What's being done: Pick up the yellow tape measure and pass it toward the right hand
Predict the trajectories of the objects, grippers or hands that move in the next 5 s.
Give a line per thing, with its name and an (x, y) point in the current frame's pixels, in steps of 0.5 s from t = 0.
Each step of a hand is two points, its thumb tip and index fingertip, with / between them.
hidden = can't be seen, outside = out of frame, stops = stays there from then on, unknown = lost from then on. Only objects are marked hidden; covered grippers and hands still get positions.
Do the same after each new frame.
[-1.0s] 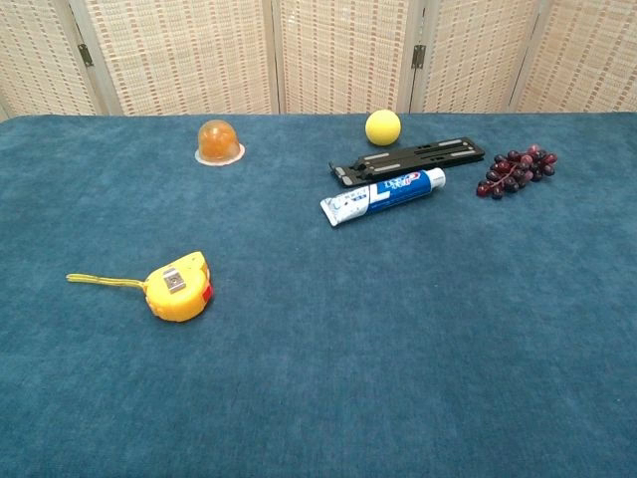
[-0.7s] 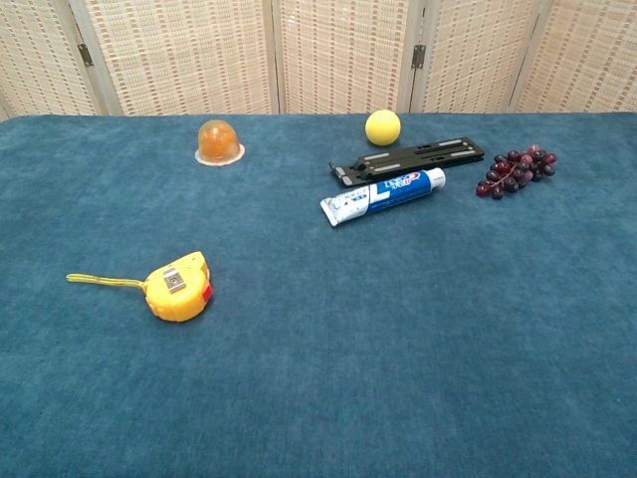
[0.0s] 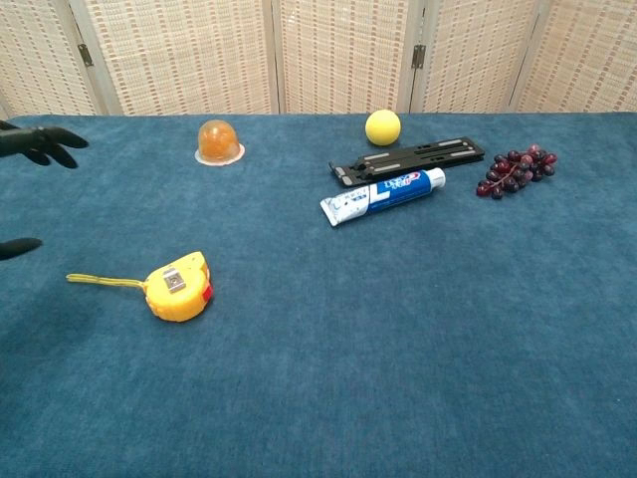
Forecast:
yellow tape measure: (178, 287) (178, 287) (178, 287) (179, 271) (179, 271) (179, 271) (189, 247) (219, 182) (223, 167) (228, 160) (231, 161)
left robot hand: (41, 242)/(88, 144) (150, 307)/(204, 209) (182, 314)/(227, 221) (146, 284)/(183, 199) (153, 295)/(175, 231) (157, 295)/(168, 247) (168, 272)/(174, 223) (198, 213)/(200, 159) (202, 202)/(203, 147) (206, 197)/(206, 141) (210, 198)/(209, 141)
right robot hand: outside outside outside outside outside outside outside (601, 128)/(556, 78) (422, 123)/(395, 88) (326, 138)/(311, 110) (286, 146)/(276, 119)

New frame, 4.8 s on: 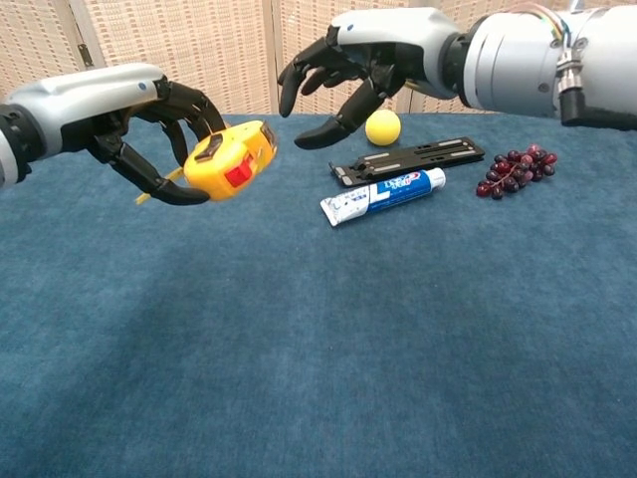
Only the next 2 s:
yellow tape measure: (230, 160) (232, 161) (228, 164) (227, 170) (219, 170)
left robot hand: (208, 197)/(207, 140) (212, 198)/(211, 142) (207, 200)/(206, 144) (206, 205)/(205, 148) (198, 205)/(197, 149)
right robot hand: (296, 142)/(284, 116) (273, 152)/(265, 123) (278, 164)/(277, 139) (283, 159)/(291, 138) (285, 142)/(296, 135)

